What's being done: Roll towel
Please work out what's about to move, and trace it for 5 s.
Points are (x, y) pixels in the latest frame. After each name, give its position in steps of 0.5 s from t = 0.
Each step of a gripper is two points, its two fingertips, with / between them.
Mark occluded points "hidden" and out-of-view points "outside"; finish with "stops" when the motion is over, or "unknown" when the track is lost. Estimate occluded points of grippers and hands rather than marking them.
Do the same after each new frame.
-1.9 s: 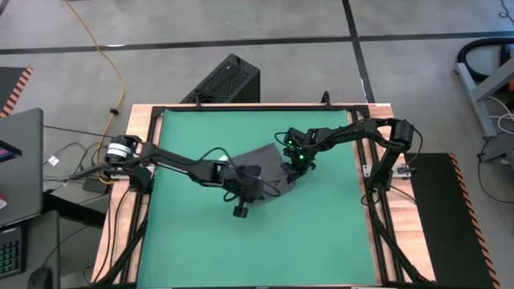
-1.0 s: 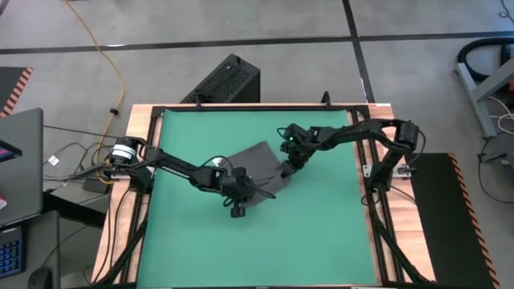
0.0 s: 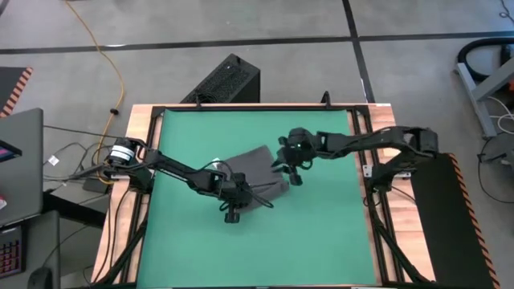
robot's left gripper: (247, 204)/(247, 204) (242, 207)/(242, 207) (239, 204)/(239, 204) (237, 197)/(237, 197) (242, 185)/(242, 185) (231, 189)/(231, 189) (230, 190)/(230, 190) (230, 191)/(230, 191) stops
robot's right gripper: (272, 172)/(271, 166) (260, 163)/(260, 163) (269, 157)/(269, 157) (276, 164)/(276, 164) (275, 166)/(275, 166) (276, 166)/(276, 166) (271, 150)/(272, 149) (272, 193)/(266, 180) (265, 210)/(263, 196) (265, 206)/(263, 192) (267, 200)/(266, 197)

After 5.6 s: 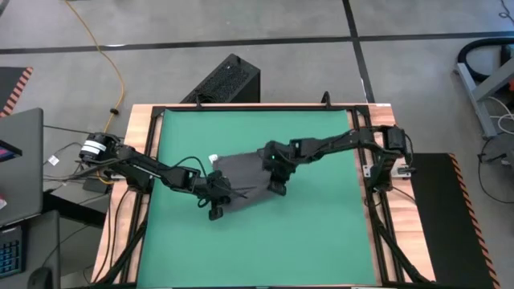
robot's left gripper: (229, 202)/(229, 202) (234, 204)/(234, 204) (236, 190)/(236, 190) (237, 202)/(237, 202) (238, 209)/(238, 209) (238, 210)/(238, 210) (236, 195)/(236, 195) (243, 201)/(243, 201) (233, 197)/(233, 197) (229, 199)/(229, 199) (229, 200)/(229, 200)
robot's right gripper: (268, 189)/(268, 189) (260, 180)/(261, 179) (262, 178)/(262, 178) (262, 180)/(262, 180) (264, 178)/(265, 177) (265, 181)/(265, 181) (264, 180)/(264, 180) (262, 178)/(262, 178) (262, 178)/(262, 178) (262, 175)/(264, 171) (269, 173)/(267, 165)

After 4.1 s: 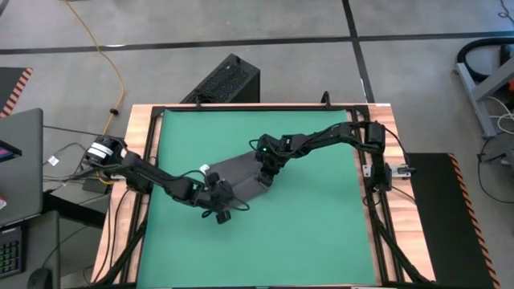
gray towel: (237, 181) (237, 181) (238, 181) (238, 181) (237, 181) (236, 181) (237, 181) (238, 181) (251, 189) stops
robot's left gripper: (232, 198)/(232, 198) (229, 199)/(229, 199) (229, 202)/(229, 202) (229, 203)/(229, 203) (229, 204)/(229, 204) (233, 206)/(233, 206) (239, 190)/(239, 190) (236, 195)/(236, 195) (239, 205)/(239, 205) (240, 214)/(240, 214) (240, 217)/(240, 217)
robot's right gripper: (262, 178)/(262, 178) (264, 171)/(266, 166) (273, 182)/(268, 174) (269, 192)/(260, 183) (270, 193)/(262, 184) (268, 183)/(265, 178) (268, 185)/(268, 184) (268, 186)/(268, 186) (278, 196)/(278, 195) (279, 193)/(279, 192) (274, 187)/(274, 187)

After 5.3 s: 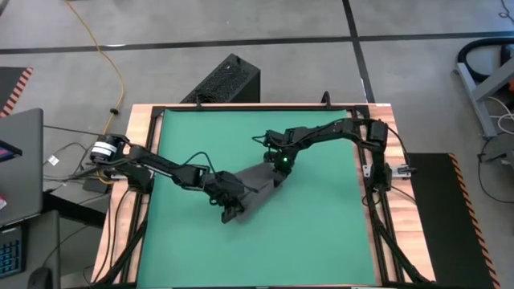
gray towel: (250, 190) (250, 190) (249, 190) (246, 192) (242, 193) (241, 193) (240, 193) (240, 193) (247, 198) (254, 203) (251, 202)
robot's left gripper: (245, 210)/(245, 210) (243, 193)/(243, 193) (247, 201)/(247, 201) (247, 210)/(247, 210) (247, 209)/(247, 209) (247, 212)/(247, 212) (252, 211)/(252, 211) (245, 180)/(245, 180) (253, 188)/(253, 188) (263, 198)/(263, 198) (260, 195)/(260, 195)
robot's right gripper: (273, 186)/(274, 186) (274, 188)/(274, 188) (273, 188)/(273, 188) (270, 180)/(270, 179) (262, 174)/(262, 173) (259, 174)/(259, 174) (258, 176)/(258, 176) (260, 178)/(261, 177) (265, 180)/(266, 180) stops

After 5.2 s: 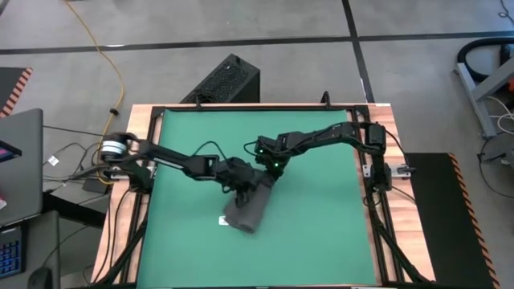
robot's left gripper: (257, 190)/(257, 190) (261, 196)/(261, 196) (259, 206)/(259, 206) (249, 211)/(249, 211) (245, 214)/(245, 214) (242, 214)/(242, 214) (237, 215)/(237, 215) (231, 215)/(231, 215) (229, 215)/(229, 215) (230, 215)/(230, 215) (235, 220)/(235, 220)
robot's right gripper: (267, 183)/(267, 183) (266, 183)/(267, 182) (266, 183)/(266, 182) (266, 183)/(267, 182) (261, 177)/(262, 174) (252, 174)/(252, 170) (247, 175)/(247, 175) (260, 192)/(251, 181) (261, 192)/(250, 182) (259, 186)/(256, 183) (276, 198)/(275, 197)

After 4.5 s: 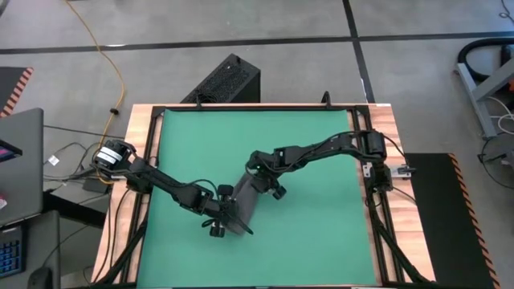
gray towel: (240, 203) (246, 208) (251, 213) (248, 215) (245, 216) (242, 216) (239, 215) (237, 214) (235, 212) (231, 211) (231, 208)
robot's left gripper: (230, 215)/(230, 215) (235, 220)/(235, 220) (237, 222)/(237, 222) (237, 223)/(237, 223) (236, 227)/(236, 227) (235, 227)/(235, 227) (229, 214)/(229, 214) (243, 219)/(243, 219) (233, 220)/(233, 220) (219, 220)/(219, 220) (215, 223)/(215, 223)
robot's right gripper: (259, 186)/(256, 183) (276, 198)/(275, 197) (273, 203)/(273, 201) (265, 200)/(265, 199) (259, 197)/(258, 196) (252, 197)/(252, 196) (253, 194)/(253, 193) (251, 193)/(251, 192) (250, 193)/(251, 192) (251, 193)/(251, 192) (252, 177)/(252, 170)

